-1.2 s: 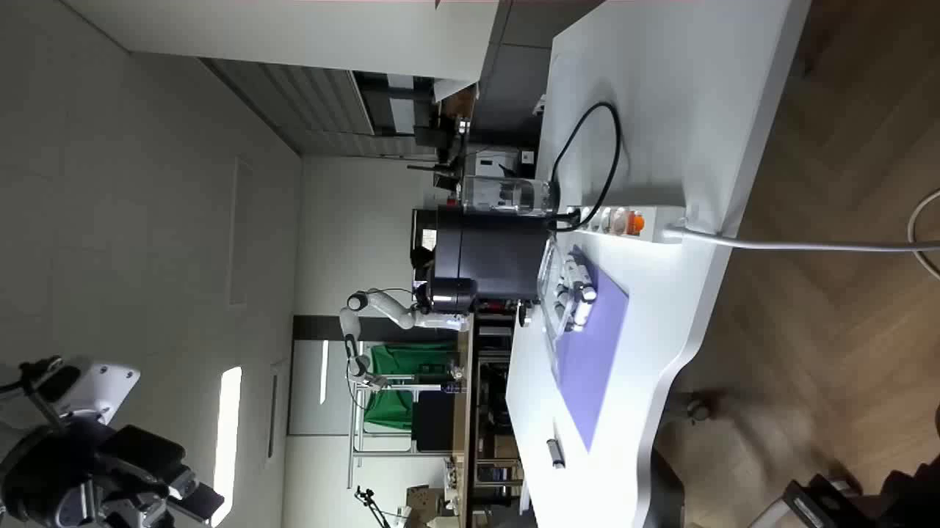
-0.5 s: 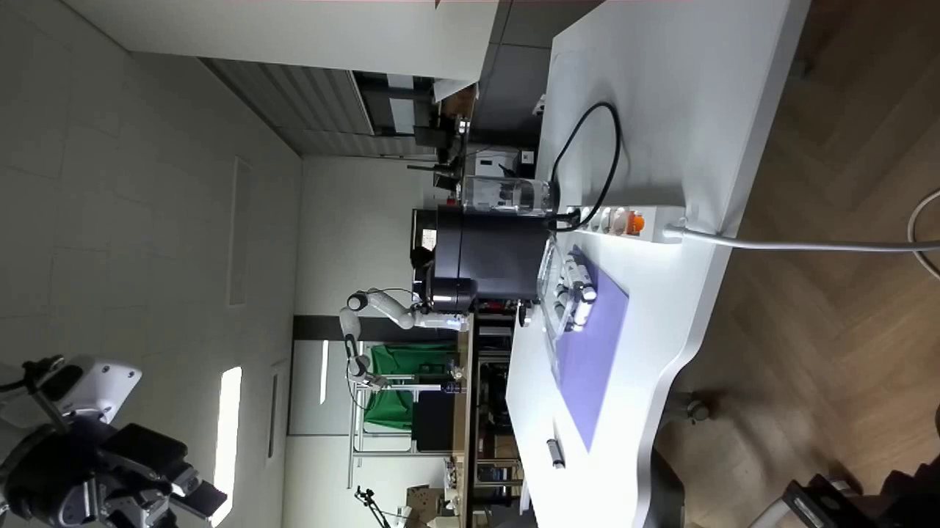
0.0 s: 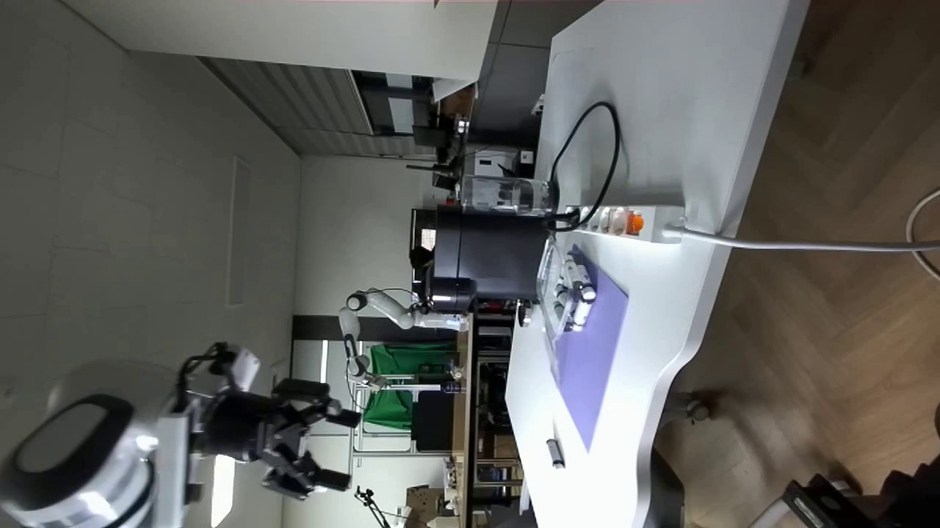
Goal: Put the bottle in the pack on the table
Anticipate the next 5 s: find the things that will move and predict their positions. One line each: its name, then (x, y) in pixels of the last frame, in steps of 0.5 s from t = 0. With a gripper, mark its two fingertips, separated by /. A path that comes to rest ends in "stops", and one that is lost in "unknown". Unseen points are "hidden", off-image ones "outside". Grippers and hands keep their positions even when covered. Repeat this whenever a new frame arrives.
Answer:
small bottle with dark cap: (555, 453) (555, 453) (555, 453) (555, 453) (555, 453) (555, 453) (555, 453) (555, 453) (549, 441) (526, 393) (502, 345)
black robot gripper: (357, 421)/(347, 483) (441, 438)/(433, 494) (524, 455)/(520, 506) (524, 451)/(517, 505) (520, 441)/(509, 498) (527, 430)/(509, 475) (538, 432)/(521, 463) (549, 439)/(538, 457) (550, 432)/(544, 441) (526, 385)/(520, 393) (503, 338)/(495, 345)

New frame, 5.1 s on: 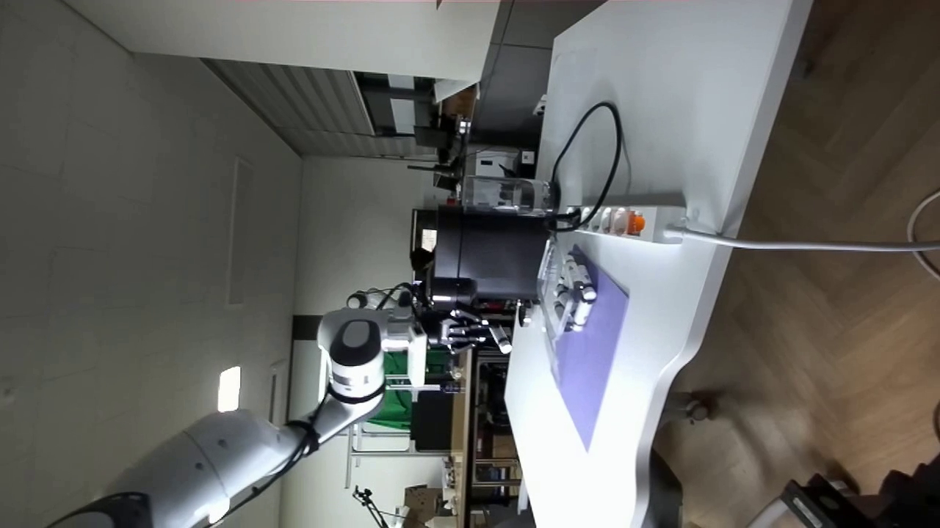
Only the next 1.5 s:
small bottle with dark cap: (499, 339) (505, 298) (521, 284) (535, 283)
black robot gripper: (499, 331)/(492, 339) (503, 289)/(495, 299) (518, 274)/(515, 291) (532, 273)/(533, 296)

